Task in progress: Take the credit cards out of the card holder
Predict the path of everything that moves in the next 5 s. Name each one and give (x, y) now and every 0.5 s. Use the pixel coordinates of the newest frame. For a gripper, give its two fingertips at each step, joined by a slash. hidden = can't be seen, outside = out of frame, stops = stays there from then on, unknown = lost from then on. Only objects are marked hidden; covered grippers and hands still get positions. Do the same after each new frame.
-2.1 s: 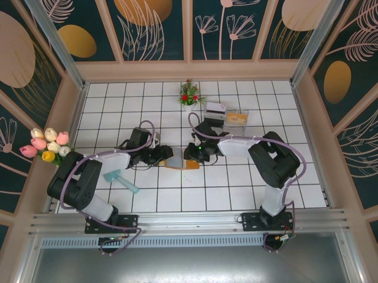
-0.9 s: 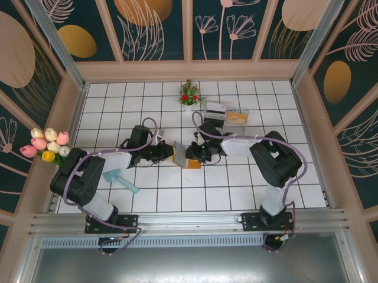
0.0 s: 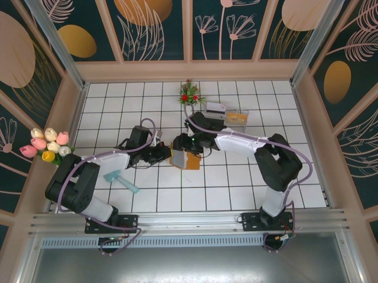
robot's left gripper: (173, 153)/(173, 153) (173, 153)/(173, 153) (172, 153)/(172, 153) (172, 154)/(172, 154) (162, 150)/(169, 148) (169, 152)/(171, 151) (166, 156)/(167, 155) stops
robot's right gripper: (173, 150)/(182, 151) (175, 151)/(182, 152) (186, 151)/(192, 152) (192, 154)/(198, 155) (183, 151)/(187, 152) (179, 156)/(182, 156) (181, 159)/(184, 159) (180, 160)/(182, 160) (178, 159)/(182, 160) stops

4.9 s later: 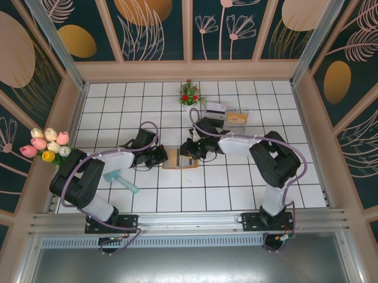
gold credit card with black stripe: (174, 157) (174, 157) (174, 157) (174, 157) (176, 157) (182, 157) (187, 157) (188, 155) (188, 145) (186, 137) (184, 134)
robot's left gripper: (167, 156)/(167, 156) (167, 156)/(167, 156) (167, 156)/(167, 156) (167, 156)/(167, 156) (167, 156)/(167, 156) (167, 156)/(167, 155) (165, 154)/(167, 153) (165, 150)/(173, 145) (171, 145)/(181, 136) (181, 136)/(184, 131) (185, 128)/(185, 128)
robot's right gripper: (179, 156)/(182, 157) (179, 159)/(182, 160) (178, 159)/(181, 160) (178, 159)/(179, 160) (181, 159)/(182, 159) (185, 159)/(186, 159) (189, 158)/(190, 158) (191, 157)/(191, 157) (193, 145)/(193, 145) (193, 139)/(193, 139) (191, 138)/(191, 138)

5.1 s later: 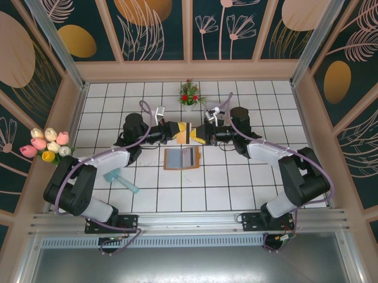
gold credit card with black stripe: (184, 133) (183, 129) (182, 124) (185, 117) (209, 99) (230, 107) (239, 113) stops
robot's left gripper: (185, 126)/(185, 126) (182, 117)/(182, 117) (182, 116)/(182, 116) (178, 116)/(181, 111) (154, 127)/(168, 117) (152, 127)/(167, 119) (153, 130)/(168, 122) (154, 131)/(169, 122) (172, 125)/(184, 121) (190, 127)/(202, 124) (191, 130)/(203, 127)
robot's right gripper: (191, 137)/(191, 138) (190, 125)/(191, 128) (186, 123)/(187, 124) (187, 118)/(187, 118) (211, 98)/(211, 98) (232, 108)/(232, 108) (238, 113)/(239, 113) stops

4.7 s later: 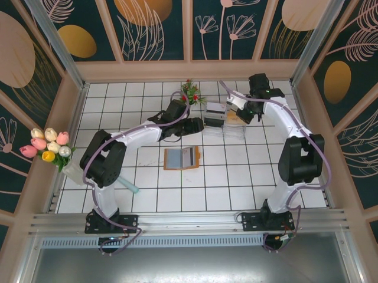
robot's left gripper: (191, 127)/(202, 124) (191, 131)/(203, 127) (193, 131)/(204, 127) (203, 121)/(207, 120) (204, 122)/(206, 121) (201, 121)/(204, 120) (196, 114)/(200, 113) (194, 112)/(198, 111) (187, 115)/(191, 114) (187, 117)/(190, 116) (185, 120)/(188, 119)

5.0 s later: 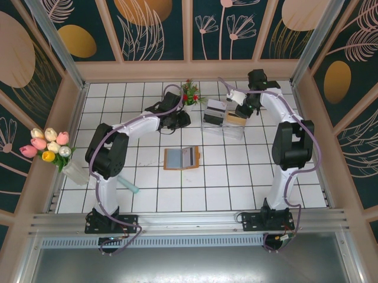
robot's left gripper: (184, 120)/(188, 119) (172, 128)/(178, 126) (172, 147)/(177, 145) (182, 152)/(185, 150) (183, 154)/(184, 153) (184, 155)/(185, 154) (183, 155)/(185, 154) (185, 155)/(186, 154) (181, 154)/(181, 154) (184, 156)/(186, 155) (185, 156)/(187, 156)
robot's right gripper: (236, 114)/(237, 111) (229, 98)/(233, 94) (209, 128)/(213, 129) (189, 153)/(191, 154) (191, 156)/(193, 156) (192, 157)/(194, 158) stops

